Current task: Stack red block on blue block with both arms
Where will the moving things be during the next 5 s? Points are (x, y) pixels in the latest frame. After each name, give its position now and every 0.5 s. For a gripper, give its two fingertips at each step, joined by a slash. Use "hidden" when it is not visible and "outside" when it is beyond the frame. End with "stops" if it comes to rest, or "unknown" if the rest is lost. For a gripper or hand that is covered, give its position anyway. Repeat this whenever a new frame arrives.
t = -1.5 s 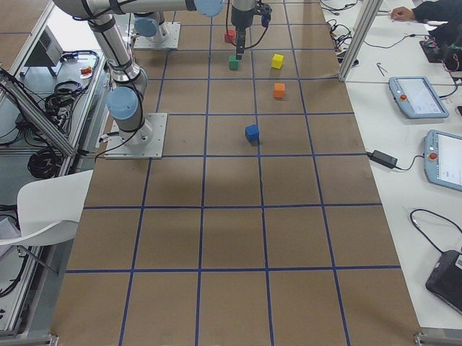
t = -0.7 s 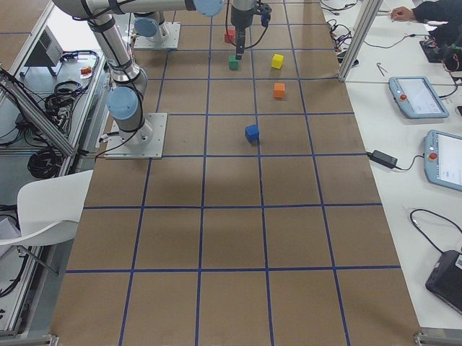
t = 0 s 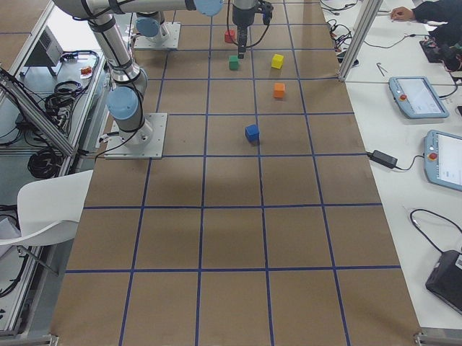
red block: (230, 36) (230, 36) (230, 36) (230, 36) (230, 36) (235, 39) (244, 44) (253, 50) (254, 67) (254, 73) (255, 74)
robot's left gripper: outside/(246, 2) (238, 6)/(235, 14) (232, 24)/(229, 32) (229, 31)/(225, 39) (227, 32)/(224, 39) (232, 30)/(230, 36) (245, 30)/(244, 35) (250, 47)/(250, 52) (251, 64)/(252, 70) (253, 70)/(253, 76) (254, 52)/(254, 62)
robot's right gripper: (241, 43)/(241, 58) (239, 43)/(239, 58) (238, 45)/(238, 59) (239, 46)/(239, 61) (241, 50)/(241, 64) (240, 49)/(240, 64) (238, 47)/(239, 62) (239, 47)/(239, 61) (241, 47)/(242, 62) (247, 50)/(247, 64) (247, 51)/(248, 66)

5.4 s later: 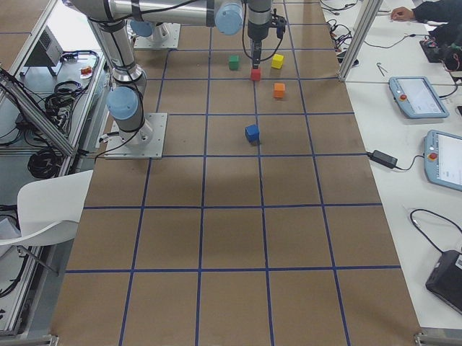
red block: (256, 74) (256, 74) (256, 74) (256, 74) (256, 74) (257, 72) (258, 69) (259, 68) (255, 86) (251, 102) (253, 111)
robot's left gripper: (253, 21)/(250, 30) outside/(237, 1) outside outside outside stops
robot's right gripper: (255, 54)/(255, 69) (266, 57)/(265, 71) (263, 60)/(262, 72) (257, 63)/(256, 75) (254, 63)/(254, 75) (253, 66)/(253, 78) (253, 70)/(253, 77) (257, 65)/(256, 72) (256, 76)/(256, 84) (247, 101)/(249, 110) (247, 113)/(250, 122)

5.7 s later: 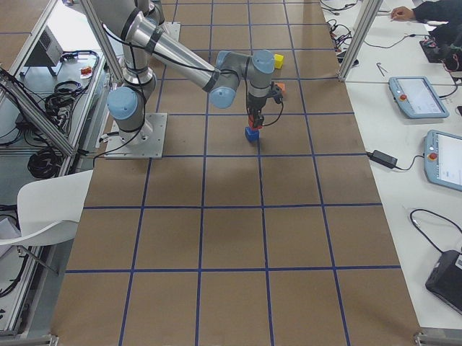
robot's right gripper: (251, 119)/(255, 128) (250, 121)/(254, 130) (250, 122)/(253, 131) (249, 120)/(254, 132) (249, 112)/(254, 127) (239, 85)/(240, 101) (233, 63)/(231, 78) (231, 56)/(229, 70) stops

